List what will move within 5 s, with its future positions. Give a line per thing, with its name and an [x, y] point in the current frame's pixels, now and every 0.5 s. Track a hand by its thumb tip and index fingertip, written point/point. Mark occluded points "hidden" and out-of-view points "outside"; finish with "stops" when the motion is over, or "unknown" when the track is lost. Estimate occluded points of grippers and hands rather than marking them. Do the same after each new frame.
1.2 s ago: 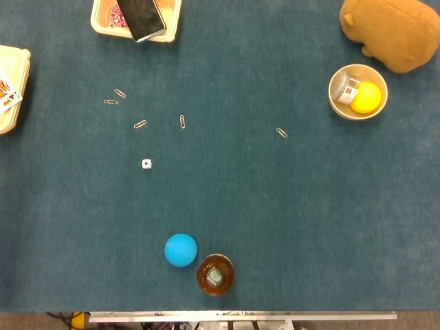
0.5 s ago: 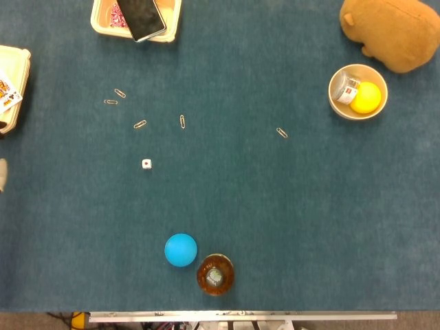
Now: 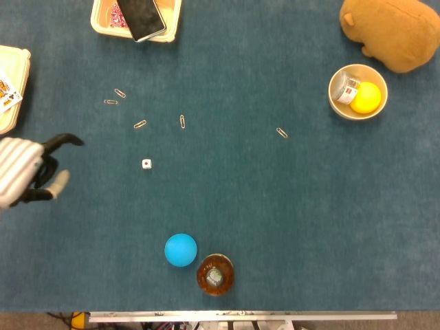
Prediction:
small white die: [146, 164] [146, 164] [146, 164] [146, 164] [145, 161] [140, 155] [132, 150] [131, 150] [129, 149] [126, 148] [120, 148]
five-fingered robot hand: [66, 172]/[83, 144] [102, 179]/[122, 159] [131, 186]/[154, 173] [133, 186]/[155, 173] [131, 180]/[151, 168] [126, 172]/[145, 159] [119, 166]/[138, 153] [125, 169]/[144, 155] [122, 167]/[140, 153] [115, 164]/[133, 150] [107, 159]/[126, 146]

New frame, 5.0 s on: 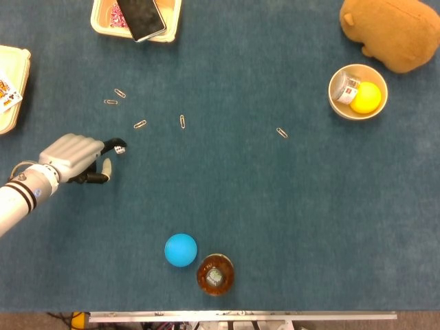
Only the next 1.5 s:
five-fingered robot hand: [107, 159]/[126, 146] [100, 145]/[120, 126] [56, 126]/[62, 89] [14, 139]/[10, 99]

